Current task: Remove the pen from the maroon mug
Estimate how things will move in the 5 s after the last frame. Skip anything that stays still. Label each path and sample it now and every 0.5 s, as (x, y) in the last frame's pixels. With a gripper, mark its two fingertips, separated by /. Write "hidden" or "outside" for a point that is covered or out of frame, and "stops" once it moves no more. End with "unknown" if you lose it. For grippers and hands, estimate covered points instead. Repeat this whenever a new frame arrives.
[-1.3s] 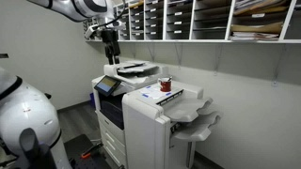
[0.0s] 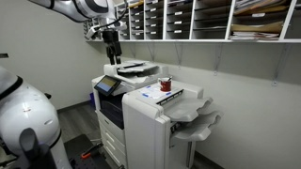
orange and black pen: (166, 83) (166, 83) (166, 83) (166, 83) (166, 83) (166, 83) (166, 83) (166, 83) (164, 77) (155, 73) (148, 83)
gripper: (119, 64)/(113, 65) (136, 66)/(129, 65) (146, 68)/(139, 66) (161, 69)/(155, 68) (168, 76)/(164, 74) (169, 78)/(166, 76) (170, 79)/(167, 78) (169, 80)/(168, 80) (167, 75)/(166, 75) (158, 66)/(157, 65) (150, 83)/(149, 83)

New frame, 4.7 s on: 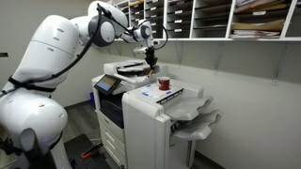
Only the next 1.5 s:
orange and black pen: (150, 72) (147, 88) (146, 94) (147, 96)
gripper: (154, 70)/(153, 69) (149, 88)/(148, 88) (151, 88)/(147, 89) (148, 77)/(138, 77)

